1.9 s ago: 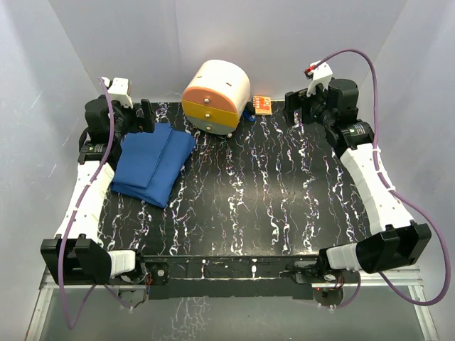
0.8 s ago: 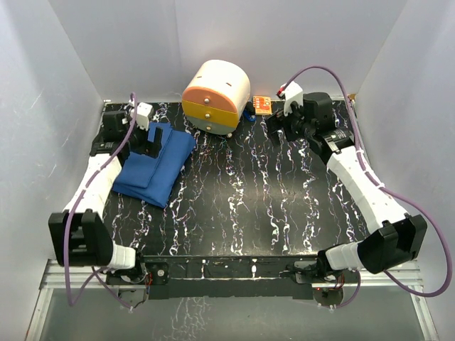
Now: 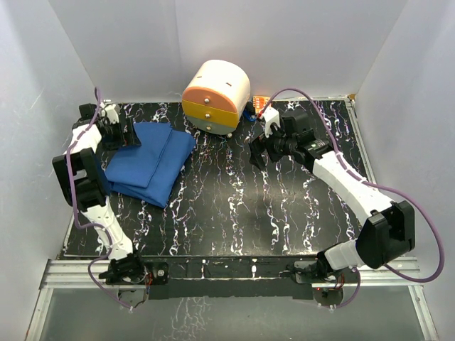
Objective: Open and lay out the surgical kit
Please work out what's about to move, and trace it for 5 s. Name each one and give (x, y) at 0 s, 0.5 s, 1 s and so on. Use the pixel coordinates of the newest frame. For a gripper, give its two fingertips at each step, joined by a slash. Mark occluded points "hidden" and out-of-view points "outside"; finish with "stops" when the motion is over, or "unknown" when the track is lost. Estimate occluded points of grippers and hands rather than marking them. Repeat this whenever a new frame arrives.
blue surgical wrap cloth: (151, 163) (187, 172) (204, 176) (206, 176) (210, 177) (214, 178) (217, 179) stops
robot's left gripper: (121, 148)/(141, 144) (146, 170)/(163, 165) (166, 176)/(184, 174) (171, 169)/(188, 170) (185, 170)/(200, 175) (190, 170)/(206, 175) (183, 162)/(201, 169) (167, 147)/(187, 157) (165, 144)/(185, 155) (155, 141)/(176, 154) (145, 131)/(169, 139)
robot's right gripper: (249, 161)/(268, 145) (251, 162)/(270, 147) (243, 166)/(263, 156) (227, 174)/(244, 167) (233, 187)/(247, 178) (240, 174)/(255, 165) (245, 152)/(264, 141) (232, 120)/(252, 109) (226, 115)/(245, 102) (227, 113)/(242, 98) (233, 105)/(251, 91)

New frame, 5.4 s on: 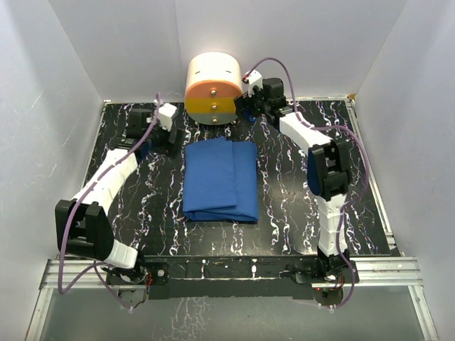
blue surgical wrap cloth: (220, 180) (220, 180) (220, 180) (220, 180) (220, 180) (220, 180) (220, 180) (218, 180) (206, 181) (193, 182) (191, 183)
robot's left gripper: (159, 139)/(181, 149) (217, 162)/(234, 181) (225, 169)/(236, 182) (221, 171)/(222, 172) (213, 158)/(222, 165) (222, 173)/(234, 185) (225, 177)/(227, 179) (213, 168)/(214, 169) (143, 160)/(145, 161) (91, 161)/(115, 175) (95, 151)/(123, 161)
robot's right gripper: (236, 112)/(255, 100) (269, 117)/(294, 105) (285, 150)/(310, 142) (284, 150)/(309, 142) (280, 153)/(304, 146) (281, 150)/(305, 143) (281, 150)/(305, 143) (280, 151)/(304, 142) (253, 157)/(272, 142) (205, 184)/(218, 165) (189, 217)/(196, 196)

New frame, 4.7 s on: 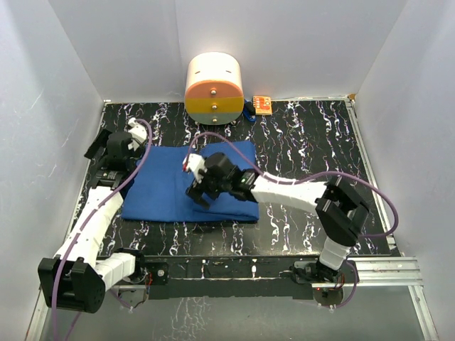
blue surgical wrap cloth: (191, 183) (191, 183) (191, 183) (192, 182) (201, 182) (224, 183) stops
robot's left gripper: (88, 149)/(114, 161) (99, 154)/(127, 162) (104, 155)/(132, 162) (107, 156)/(135, 163) (123, 157)/(148, 167) (129, 157)/(153, 167) (141, 155)/(162, 164) (126, 153)/(148, 155) (127, 158)/(148, 157) (121, 158)/(142, 156) (127, 151)/(145, 149)
robot's right gripper: (195, 201)/(206, 179) (194, 215)/(201, 194) (196, 207)/(200, 195) (199, 197)/(201, 193) (279, 161)/(283, 158) (323, 187)/(344, 179) (288, 162)/(306, 151) (296, 140)/(309, 138) (292, 145)/(302, 144) (293, 147)/(295, 147) (292, 142)/(293, 142)

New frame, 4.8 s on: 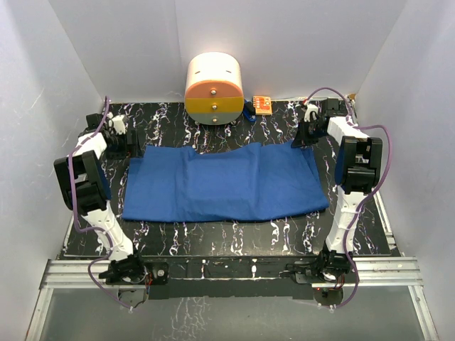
blue surgical wrap cloth: (224, 183) (226, 181) (226, 180) (226, 180) (225, 180) (224, 181) (224, 183) (224, 183) (225, 175) (226, 165) (226, 161)
robot's left gripper: (125, 158)/(143, 156) (135, 149)/(151, 148) (145, 148)/(156, 148) (152, 150)/(153, 150) (146, 137)/(147, 137) (141, 144)/(143, 144) (133, 147)/(150, 152) (151, 177)/(164, 183) (151, 160)/(164, 165) (153, 150)/(166, 155) (147, 139)/(161, 142)
robot's right gripper: (291, 146)/(293, 146) (293, 133)/(294, 133) (297, 131)/(299, 131) (298, 130)/(300, 130) (305, 130)/(307, 130) (308, 140)/(310, 140) (292, 157)/(306, 150) (281, 182)/(290, 174) (282, 166)/(291, 161) (283, 156)/(293, 151) (305, 126)/(317, 124)

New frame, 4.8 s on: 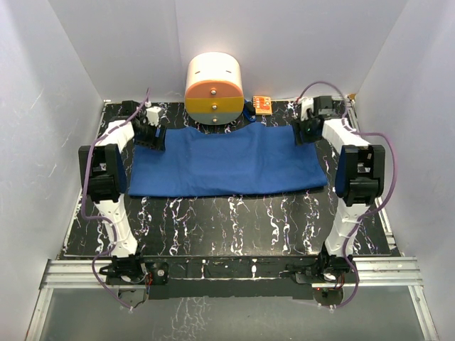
robot's left gripper: (150, 146)/(164, 150) (144, 133)/(159, 136) (143, 134)/(158, 136) (139, 138)/(154, 138) (146, 133)/(158, 133) (158, 133)/(161, 133) (161, 130)/(162, 130) (160, 114)/(161, 115) (169, 120)/(170, 121) (174, 141)/(175, 143) (173, 158)/(174, 160)
robot's right gripper: (296, 144)/(309, 141) (302, 124)/(313, 124) (298, 128)/(307, 129) (295, 128)/(303, 128) (295, 128)/(303, 128) (294, 128)/(302, 127) (293, 128)/(302, 127) (293, 127)/(304, 126) (293, 119)/(304, 118) (278, 132)/(288, 126) (238, 143)/(245, 127)

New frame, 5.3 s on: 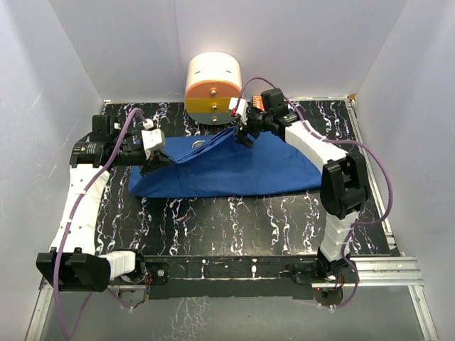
blue surgical wrap cloth: (228, 163) (228, 164) (228, 165) (229, 168) (231, 185) (231, 198) (230, 202) (229, 207) stops
robot's left gripper: (173, 161)/(174, 163) (172, 165)/(172, 167) (167, 163)/(168, 165) (158, 177)/(159, 179) (146, 206)/(147, 208) (136, 215)/(138, 223) (125, 189)/(137, 211) (128, 151)/(145, 160) (131, 148)/(146, 150) (136, 145)/(146, 146) (146, 144)/(147, 144)
robot's right gripper: (234, 141)/(239, 122) (231, 144)/(232, 133) (243, 147)/(243, 144) (247, 189)/(247, 187) (242, 229)/(241, 225) (251, 255)/(245, 237) (248, 191)/(253, 173) (284, 139)/(300, 134) (295, 138)/(310, 136) (298, 135)/(312, 134) (302, 135)/(306, 135)

